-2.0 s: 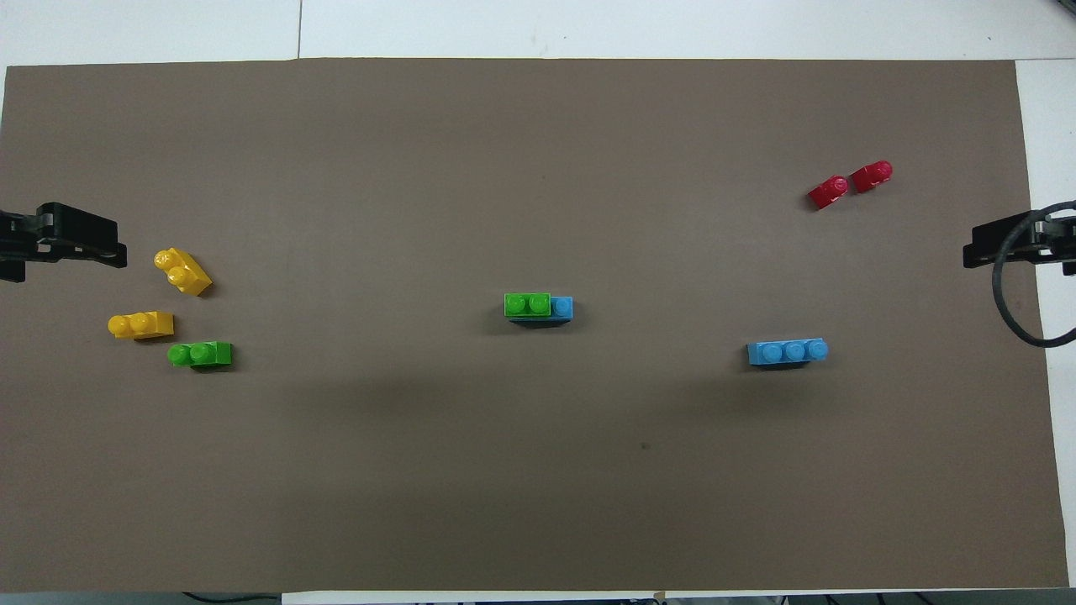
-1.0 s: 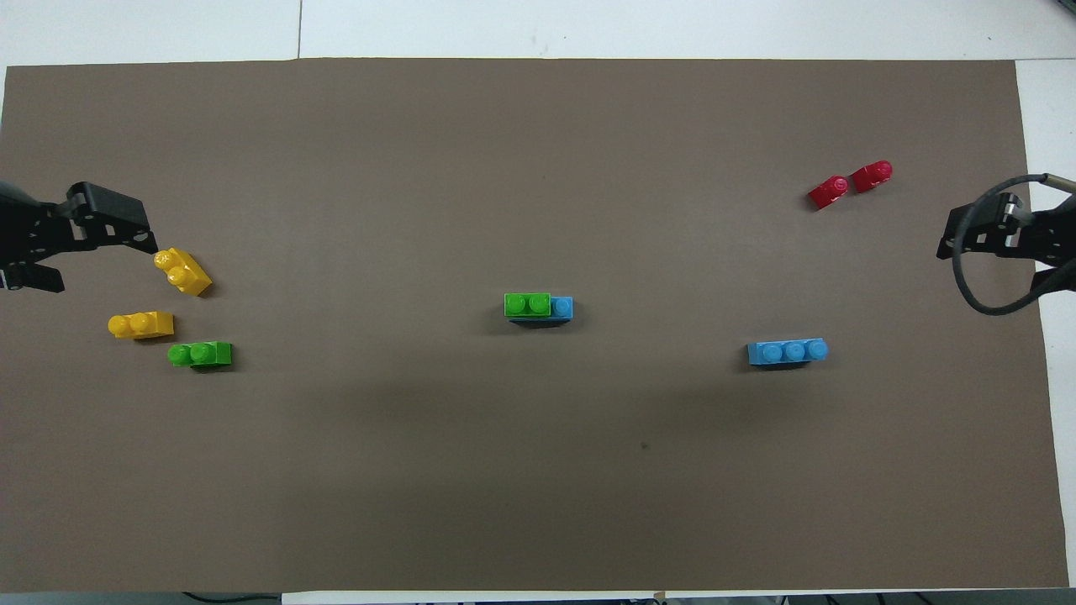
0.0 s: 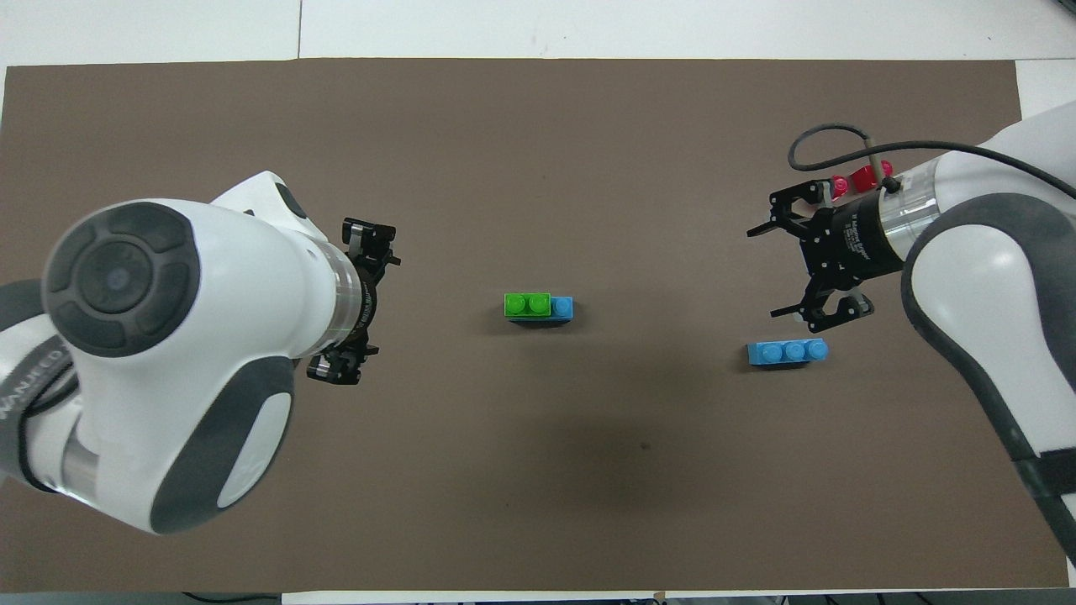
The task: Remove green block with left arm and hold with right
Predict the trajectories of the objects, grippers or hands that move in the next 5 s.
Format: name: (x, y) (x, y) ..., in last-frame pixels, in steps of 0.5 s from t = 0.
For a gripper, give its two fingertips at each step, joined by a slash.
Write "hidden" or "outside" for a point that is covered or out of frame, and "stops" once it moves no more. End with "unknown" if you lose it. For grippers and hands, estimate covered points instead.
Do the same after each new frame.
robot's left gripper: (389, 260)/(369, 341) (457, 276)/(459, 349) (489, 280)/(497, 348) (498, 277)/(507, 342) (506, 277)/(518, 338) (510, 281)/(524, 341) (513, 281)/(526, 341) (512, 281)/(525, 341) (512, 282)/(525, 342) (515, 282)/(522, 317) (515, 284)/(520, 307)
robot's right gripper: (774, 309)/(751, 237) (676, 309)/(670, 241) (625, 325)/(625, 261) (598, 339)/(599, 278) (576, 336)/(582, 277) (560, 332)/(566, 274) (552, 330)/(559, 272) (551, 319)/(556, 280) (550, 309)/(551, 288) stops

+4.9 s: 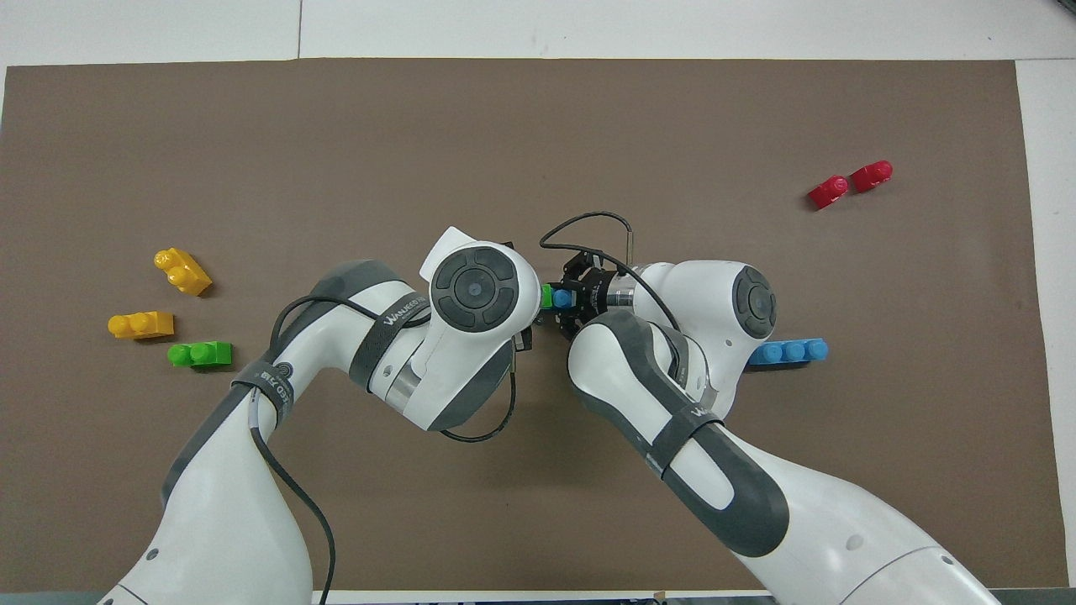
green two-stud block: (530, 296) (506, 283) (449, 280) (320, 289) (255, 299) (261, 292) (261, 282) stops
long blue block: (541, 299) (541, 294) (549, 277) (678, 246) (770, 241) (778, 257) (775, 265) stops
robot's left gripper: (515, 284)/(520, 307) (490, 274)/(495, 299) (382, 258)/(380, 284) (259, 264)/(244, 284) (250, 278)/(231, 293) (262, 271)/(244, 286) (260, 259)/(246, 276) (257, 250)/(231, 279) (240, 217)/(195, 261) (189, 205)/(118, 235) (116, 251)/(21, 274)
robot's right gripper: (551, 309)/(553, 287) (552, 304)/(554, 283) (585, 266)/(585, 243) (736, 235)/(734, 211) (786, 250)/(783, 228) (787, 267)/(785, 245) (784, 275)/(782, 253) (793, 275)/(788, 226) (833, 263)/(825, 195) (939, 239)/(892, 176) (1049, 245)/(958, 219)

